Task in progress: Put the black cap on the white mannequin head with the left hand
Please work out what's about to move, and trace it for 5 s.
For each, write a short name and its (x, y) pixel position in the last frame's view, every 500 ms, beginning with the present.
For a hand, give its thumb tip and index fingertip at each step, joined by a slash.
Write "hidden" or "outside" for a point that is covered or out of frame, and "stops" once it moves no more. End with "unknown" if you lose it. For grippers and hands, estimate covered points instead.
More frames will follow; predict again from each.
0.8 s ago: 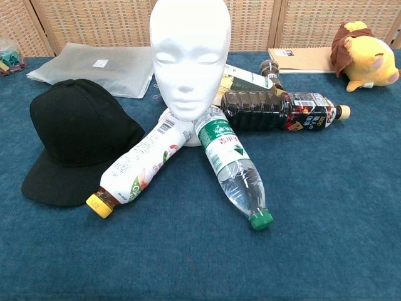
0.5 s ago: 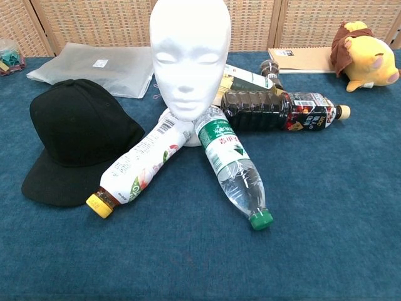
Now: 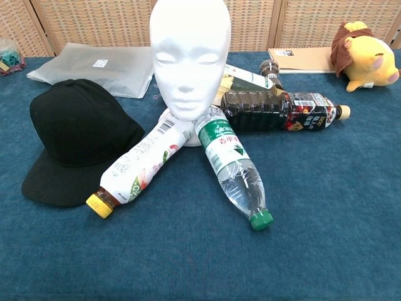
black baseball cap: (79, 142) (79, 142) (79, 142) (79, 142) (79, 142) (79, 141) (81, 139) (96, 117) (113, 99) (120, 93) (121, 88)
left robot hand: outside outside (3, 196)/(0, 179) (27, 203)/(6, 186) (41, 208)/(16, 192) (50, 211)/(27, 195) (56, 203)/(32, 191) (71, 169)/(52, 158) (88, 135)/(78, 122) (95, 123)/(89, 107) (96, 114)/(89, 101)

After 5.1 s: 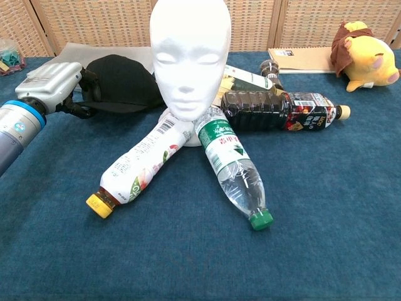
black baseball cap: (121, 87) (105, 75) (104, 28) (103, 0) hidden (206, 0) (196, 0) (187, 0) (180, 13) (184, 21) (184, 21)
left robot hand: (96, 112)/(88, 100) (80, 77)/(65, 65) outside outside outside outside outside (137, 3)/(124, 0) (120, 36)/(108, 4) (117, 59)/(71, 23) (83, 73)/(41, 33)

